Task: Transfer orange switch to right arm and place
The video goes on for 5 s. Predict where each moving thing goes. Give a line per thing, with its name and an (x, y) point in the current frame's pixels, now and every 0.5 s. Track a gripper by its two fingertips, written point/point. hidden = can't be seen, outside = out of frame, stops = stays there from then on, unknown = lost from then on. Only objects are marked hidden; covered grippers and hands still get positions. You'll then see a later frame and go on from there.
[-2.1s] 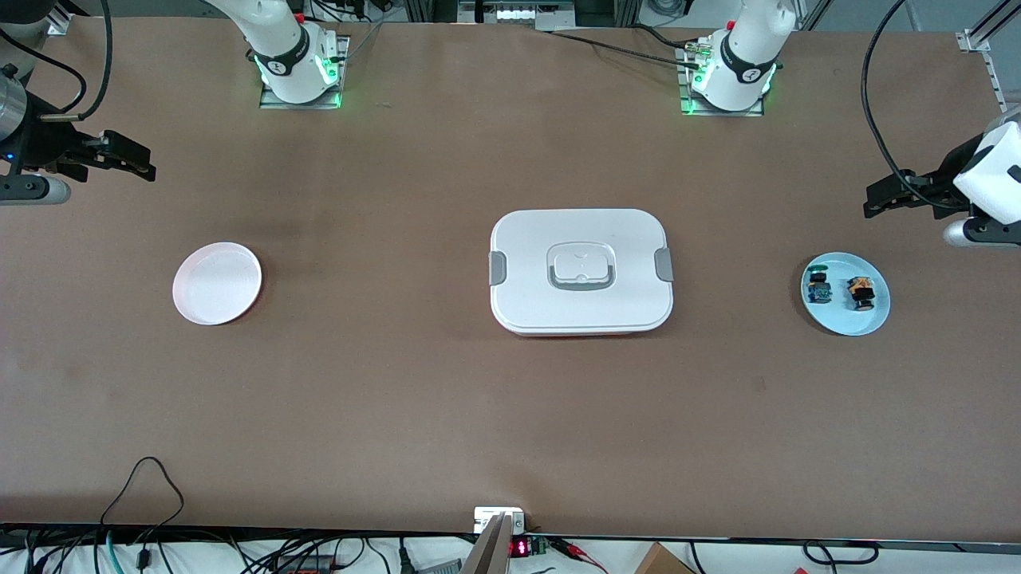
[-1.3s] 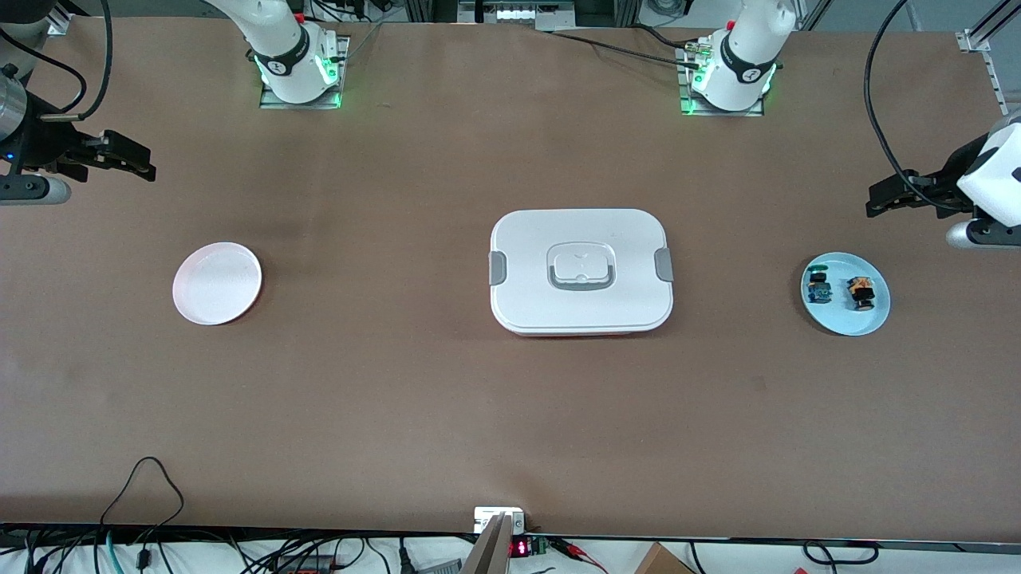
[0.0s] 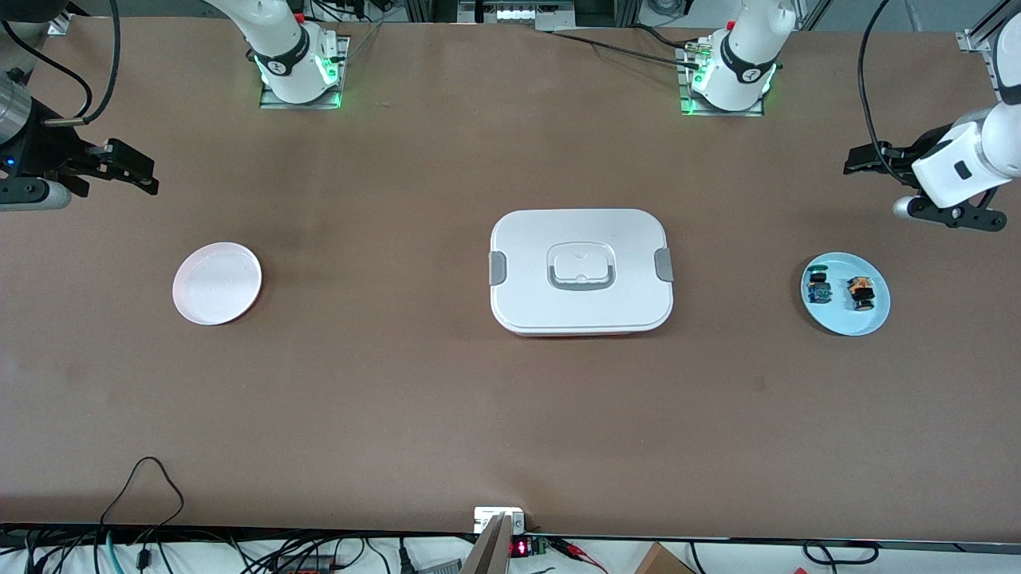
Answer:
robot's left gripper: (847, 168)/(901, 178) (849, 184)/(890, 211) (854, 212)/(877, 252) (866, 246)/(874, 288) (875, 266)/(876, 307) (869, 268)/(871, 307) (863, 269)/(866, 308) (855, 271)/(859, 310) (857, 280)/(859, 310) (857, 280)/(858, 309) (852, 273)/(852, 303)

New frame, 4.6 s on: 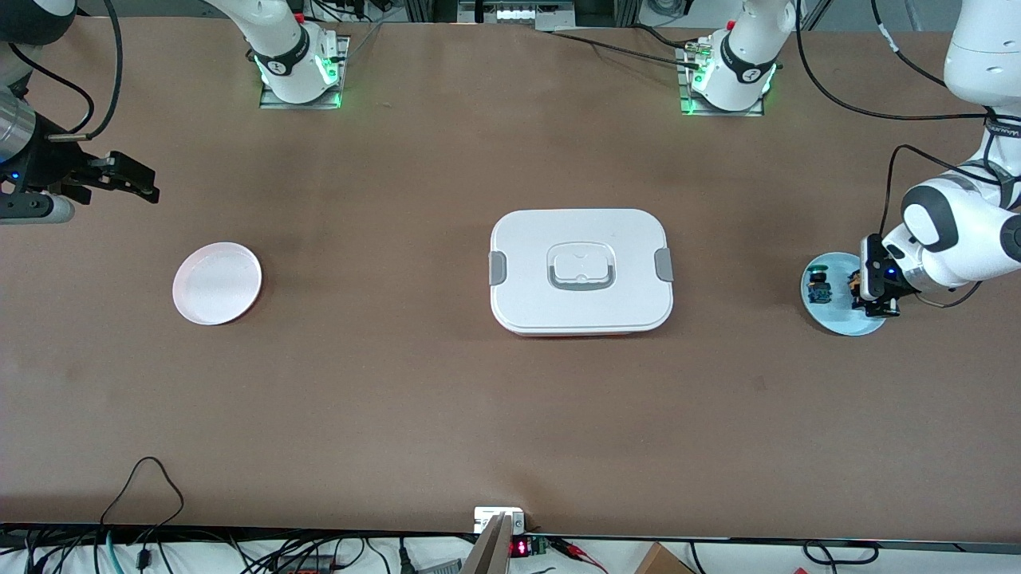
orange and black switch: (860, 290) (857, 283) (819, 266) (759, 237) (662, 221) (534, 218) (438, 209) (418, 202) (407, 198) stops
robot's left gripper: (856, 278)/(856, 308) (852, 270)/(851, 301) (819, 248)/(812, 282) (766, 217)/(752, 253) (668, 187)/(646, 223) (523, 193)/(509, 237) (436, 180)/(431, 227) (396, 167)/(394, 213) stops
robot's right gripper: (90, 197)/(152, 197) (92, 199)/(154, 198) (163, 195)/(214, 183) (224, 202)/(259, 187) (290, 218)/(299, 207) (331, 221)/(321, 219) (360, 210)/(352, 209) (392, 199)/(385, 198) (398, 190)/(391, 187) (402, 185)/(395, 180) (408, 194)/(398, 190)

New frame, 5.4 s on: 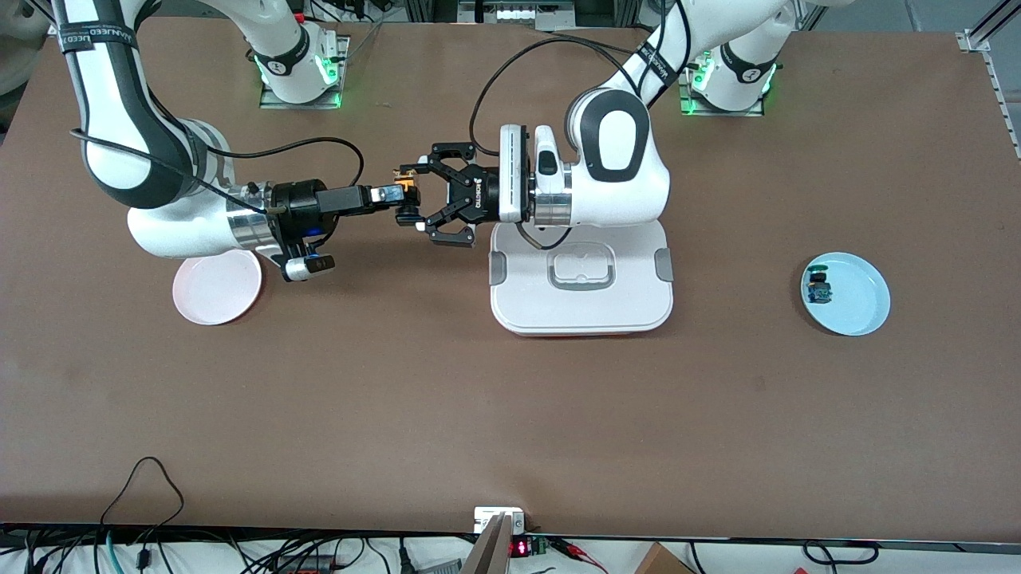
orange and black switch: (407, 198) (406, 199) (405, 200) (402, 201) (398, 201) (375, 203) (335, 202) (295, 205) (245, 227) (212, 258) (198, 288)
robot's left gripper: (398, 172)/(397, 218) (398, 172)/(397, 219) (398, 173)/(397, 220) (405, 171)/(406, 233) (439, 198)/(441, 262) (584, 246)/(580, 309) (676, 264)/(667, 317) (791, 301)/(796, 354) (893, 316)/(906, 371) (985, 294)/outside (979, 230)/outside
robot's right gripper: (411, 194)/(402, 191) (417, 193)/(412, 191) (416, 194)/(412, 192) (416, 194)/(412, 192) (415, 196)/(410, 194) (389, 202)/(383, 199) (344, 202)/(343, 196) (303, 203)/(310, 193) (235, 231)/(246, 216) (199, 266)/(209, 249) (188, 300)/(194, 281)

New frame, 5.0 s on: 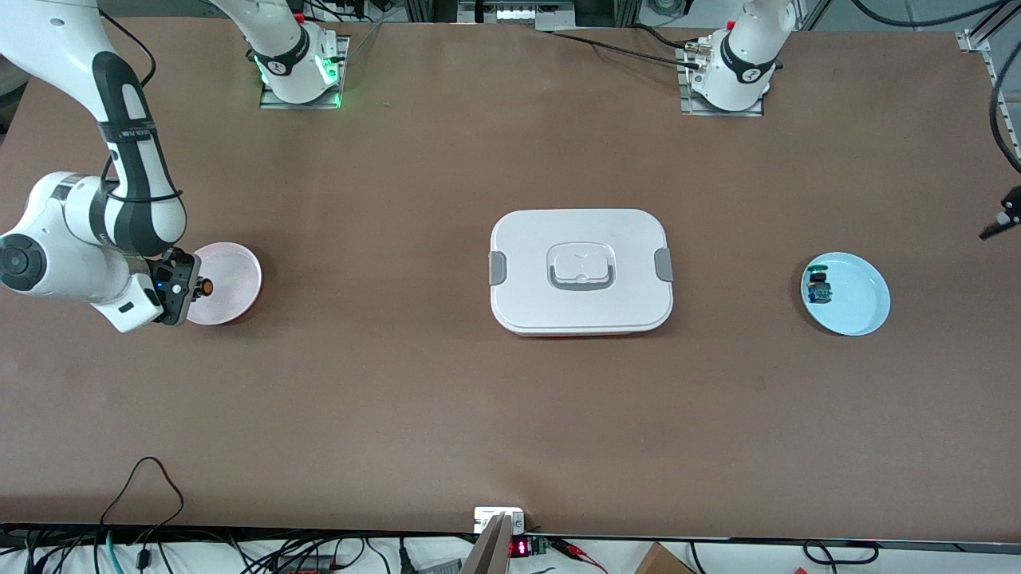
orange and black switch: (198, 287) (204, 296) (210, 289) (213, 285) stops
robot's left gripper: (984, 237)/outside (920, 194)/(992, 225) (915, 191)/(987, 220) (857, 151)/(929, 173) (854, 180)/(920, 194) (836, 203)/(897, 216) (840, 199)/(901, 211) stops
robot's right gripper: (189, 297)/(194, 278) (197, 310)/(201, 292) (205, 301)/(208, 283) (209, 298)/(212, 280) (212, 293)/(215, 276) (213, 291)/(216, 273) (210, 293)/(215, 269) (175, 305)/(197, 267) (156, 280)/(198, 251) (176, 238)/(225, 229) (141, 219)/(199, 214)

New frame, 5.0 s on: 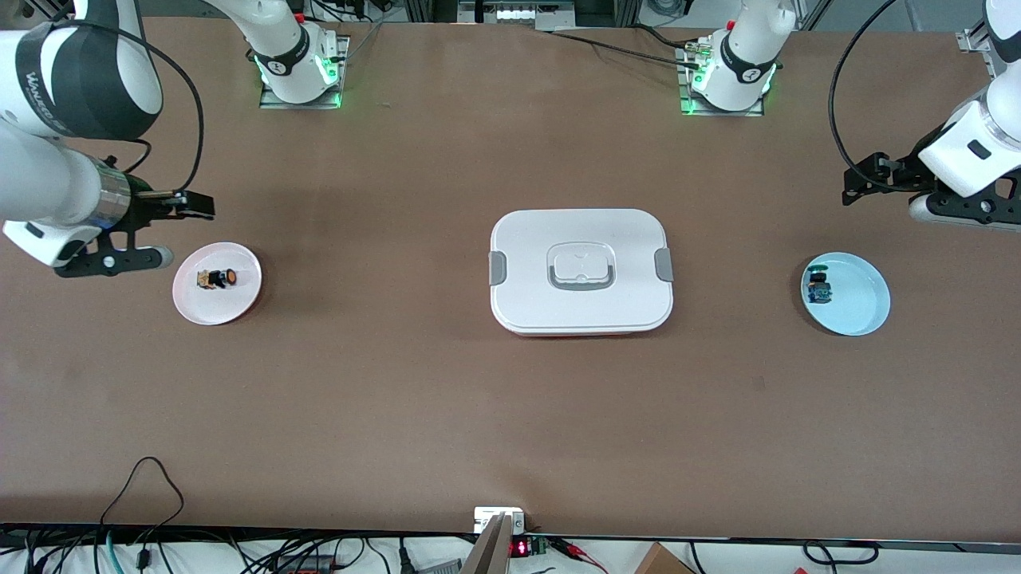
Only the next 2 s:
robot's right gripper: (147, 219)/(205, 213) (61, 224)/(122, 227) (59, 206)/(120, 208) (47, 187)/(110, 189) (48, 187)/(110, 189)

